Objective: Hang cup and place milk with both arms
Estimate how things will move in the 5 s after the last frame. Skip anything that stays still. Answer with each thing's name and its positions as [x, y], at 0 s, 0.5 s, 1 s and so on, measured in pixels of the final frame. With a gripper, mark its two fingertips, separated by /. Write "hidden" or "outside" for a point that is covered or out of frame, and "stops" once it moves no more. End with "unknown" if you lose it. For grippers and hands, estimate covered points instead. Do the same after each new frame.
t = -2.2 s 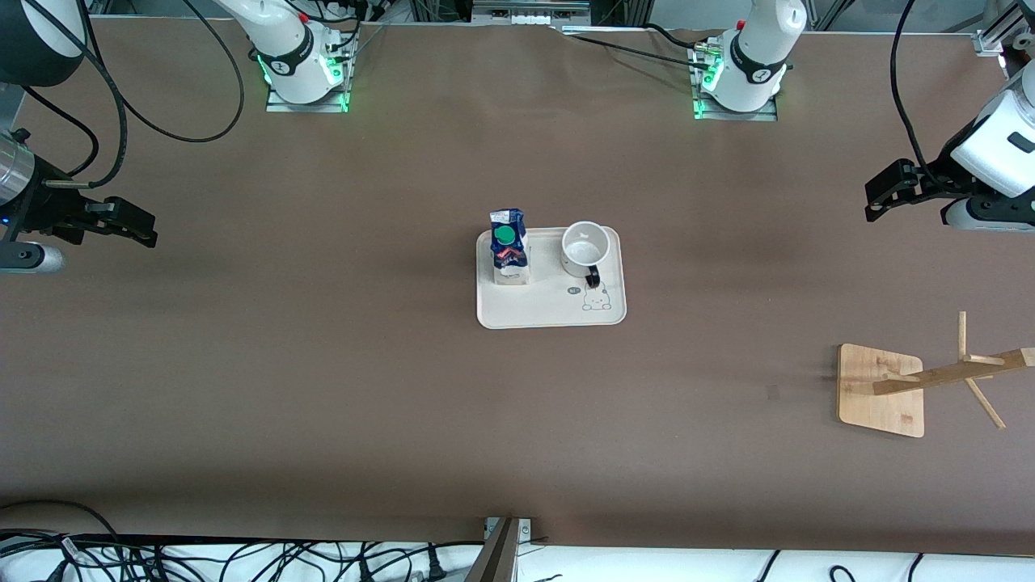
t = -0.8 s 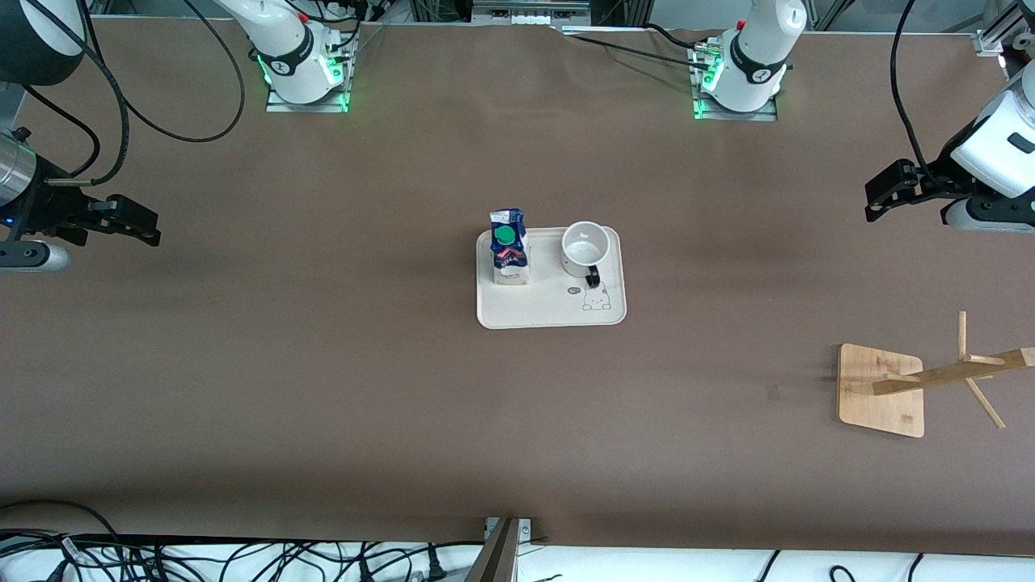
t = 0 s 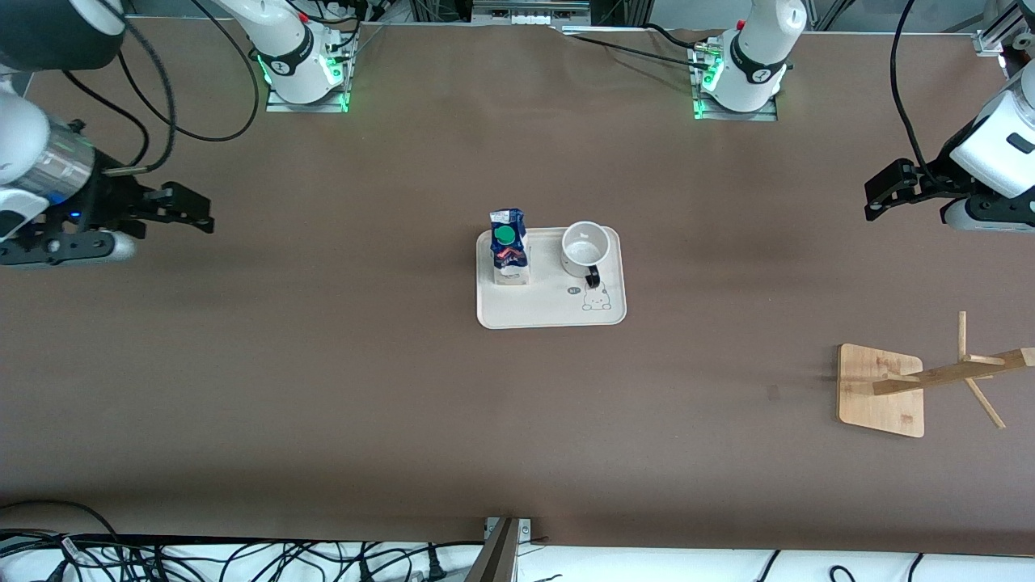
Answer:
robot's right gripper: [149, 232]/[212, 228] [248, 207]/[310, 208] [327, 199]/[387, 205] [388, 223]/[443, 232] [417, 237]/[468, 250] [444, 228]/[491, 245] [487, 222]/[533, 234] [486, 225]/[533, 235] [481, 230]/[529, 237] [479, 233]/[526, 241] [476, 223]/[522, 231]

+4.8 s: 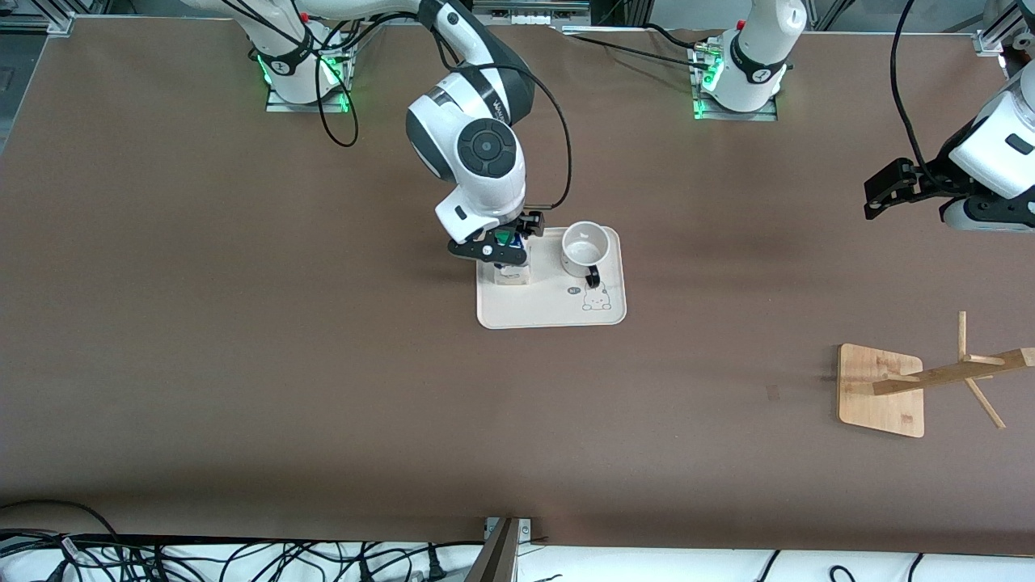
blue and white milk carton: [509, 247] [509, 247] [509, 247] [509, 247] [508, 247] [508, 247] [509, 245] [509, 239] [493, 240] [419, 248] [345, 257]
robot's left gripper: [870, 213]/[939, 215] [870, 213]/[939, 215] [870, 213]/[940, 215] [870, 213]/[940, 215] [867, 205]/[936, 208] [862, 209]/[928, 212] [873, 233]/[936, 233] [862, 231]/[921, 227] [838, 208]/[892, 196] [797, 194]/[848, 185] [663, 245]/[711, 237]
robot's right gripper: [478, 228]/[524, 235] [475, 221]/[521, 229] [483, 223]/[516, 229] [484, 224]/[516, 229] [487, 224]/[515, 229] [489, 225]/[514, 229] [493, 225]/[516, 229] [492, 216]/[515, 219] [478, 214]/[502, 218] [394, 202]/[422, 204] [306, 230]/[334, 231]

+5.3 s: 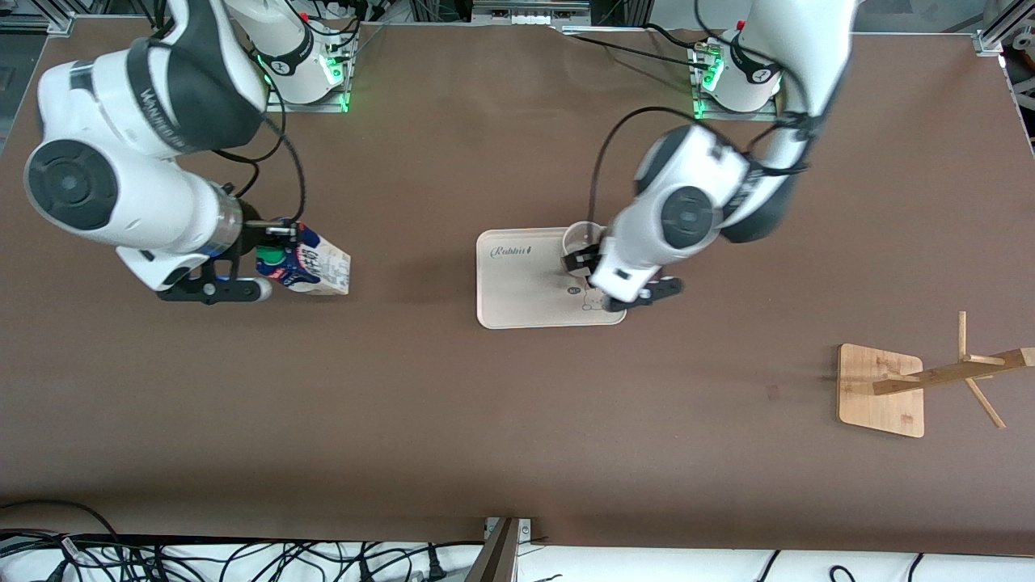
white cup with black handle: [585, 251] [585, 251] [585, 251] [592, 259] hidden [865, 328] [899, 327] [941, 326] [965, 365] [951, 358] [945, 357]
robot's left gripper: [577, 262]/[621, 249] [546, 263]/[585, 245] [562, 264]/[579, 257] [571, 272]/[573, 271] [697, 298]/[699, 297] [821, 325]/[825, 324] [905, 329]/[908, 328] [934, 327]/[937, 327] [942, 317]/[954, 315] [890, 281]/[946, 278] [889, 258]/[951, 258]
robot's right gripper: [265, 241]/[292, 242] [215, 232]/[243, 232] [239, 236]/[265, 235] [253, 247]/[277, 246] [252, 252]/[285, 250] [221, 230]/[273, 228] [184, 198]/[242, 196] [147, 181]/[212, 179] [116, 198]/[182, 203] [106, 204]/[170, 209] [94, 204]/[158, 211]

